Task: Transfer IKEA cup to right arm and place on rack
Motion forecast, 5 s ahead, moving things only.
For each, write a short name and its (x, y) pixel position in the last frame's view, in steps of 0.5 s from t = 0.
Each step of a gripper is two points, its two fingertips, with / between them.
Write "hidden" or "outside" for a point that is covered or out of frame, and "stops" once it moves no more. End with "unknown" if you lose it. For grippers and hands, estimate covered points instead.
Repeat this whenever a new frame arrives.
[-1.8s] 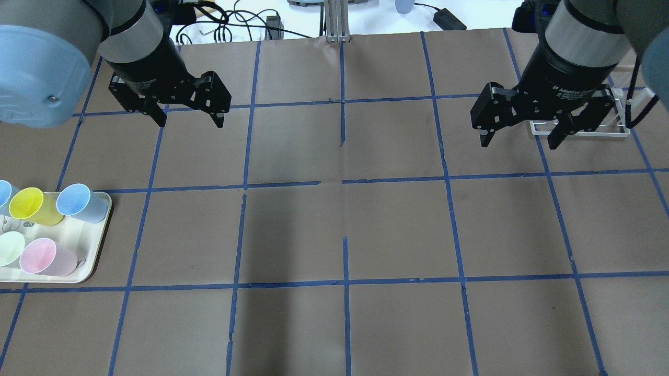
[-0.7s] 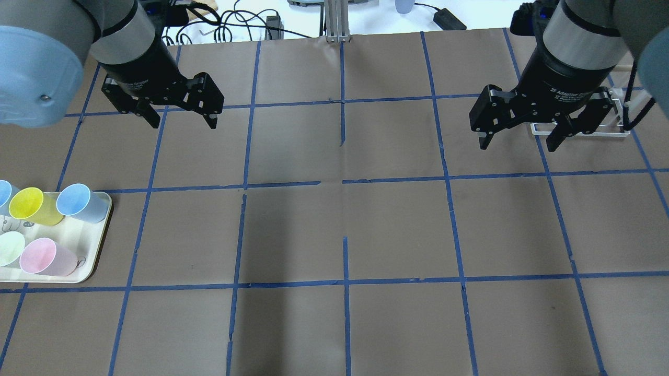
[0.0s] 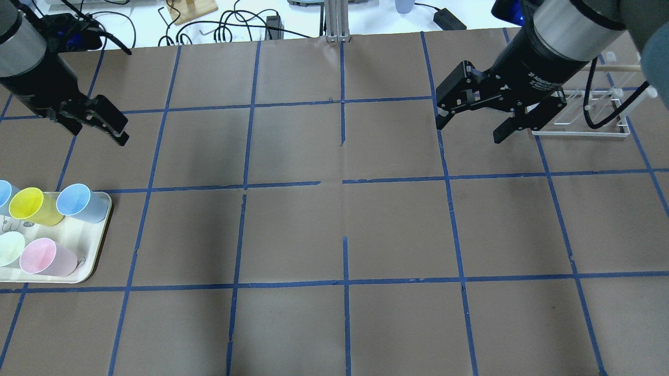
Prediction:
yellow plastic cup: (37, 207) (37, 207) (37, 207) (37, 207) (37, 207) (37, 207) (37, 206) (33, 194) (32, 176) (70, 162) (141, 145)
robot's left gripper: (80, 132)/(123, 142) (43, 143)/(72, 161) (25, 158)/(44, 180) (17, 175)/(27, 200) (19, 183)/(26, 208) (29, 185)/(36, 209) (36, 196)/(39, 204) (35, 193)/(35, 194) (26, 165)/(26, 166) (62, 164)/(62, 164) (142, 153)/(143, 153)
robot's right gripper: (442, 125)/(494, 138) (419, 66)/(451, 104) (402, 58)/(423, 101) (391, 51)/(402, 100) (392, 37)/(395, 90) (391, 35)/(393, 89) (391, 36)/(392, 90) (390, 42)/(391, 95) (390, 43)/(391, 96) (391, 36)/(391, 87) (393, 32)/(388, 83)

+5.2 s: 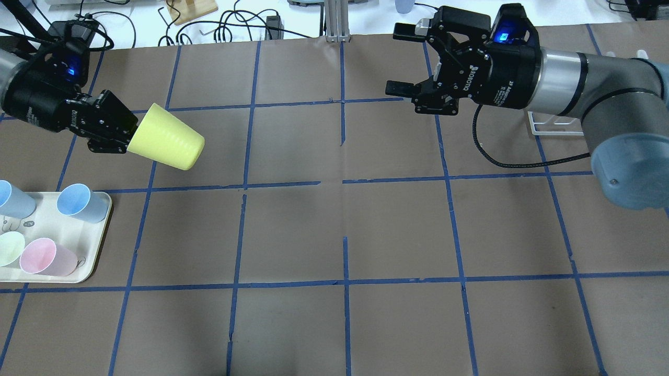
yellow plastic cup: (166, 138) (213, 118) (252, 102) (288, 88) (321, 75) (330, 77) (333, 74) (333, 73) (342, 66) (352, 59) (386, 63)
robot's left gripper: (164, 150)/(165, 149) (214, 135)/(214, 134) (267, 115)/(267, 113) (303, 98)/(303, 97) (321, 95)/(321, 93) (331, 95)/(331, 94) (334, 91)/(334, 90) (335, 96)/(335, 89) (322, 109)/(320, 66) (262, 124)/(262, 78) (211, 133)/(227, 92)
robot's right gripper: (393, 33)/(386, 85) (392, 45)/(384, 96) (382, 52)/(376, 103) (363, 61)/(359, 112) (355, 52)/(349, 108) (351, 47)/(344, 103) (345, 53)/(340, 97) (344, 52)/(339, 95) (345, 50)/(340, 94) (359, 41)/(352, 85) (398, 39)/(394, 81)

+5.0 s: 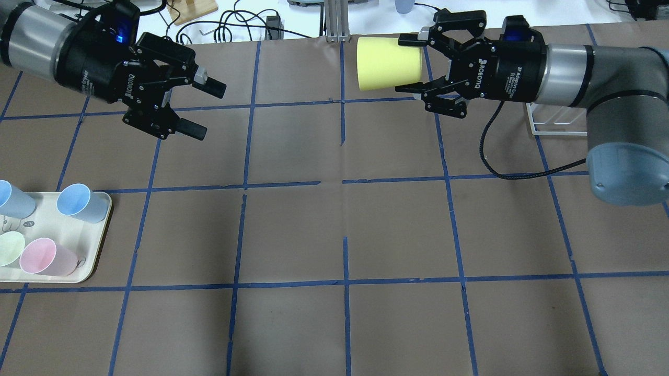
yellow plastic cup: (389, 64) (419, 105) (477, 146) (548, 135) (591, 107) (597, 100) (597, 96) (591, 98) (583, 103) (579, 108) (575, 111)
robot's left gripper: (208, 134)/(226, 94) (185, 149)/(222, 129) (156, 149)/(204, 143) (147, 125)/(198, 126) (168, 124)/(220, 124) stops
robot's right gripper: (399, 42)/(396, 83) (419, 86)/(431, 117) (470, 132)/(496, 149) (536, 127)/(572, 126) (582, 101)/(616, 94) (590, 95)/(622, 88) (588, 90)/(618, 84) (583, 90)/(612, 84) (575, 96)/(603, 90) (571, 103)/(598, 98) (571, 101)/(610, 94)

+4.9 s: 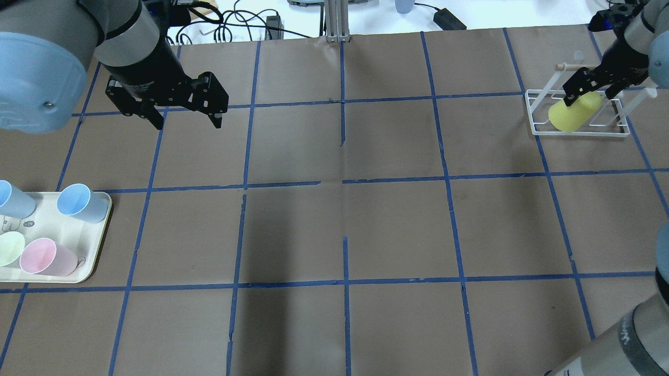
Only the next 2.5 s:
robot's right gripper: (569, 102)/(608, 96) (579, 94)/(622, 89) (546, 97)/(599, 98) (492, 132)/(548, 135) (479, 164)/(537, 167) (478, 162)/(537, 165)

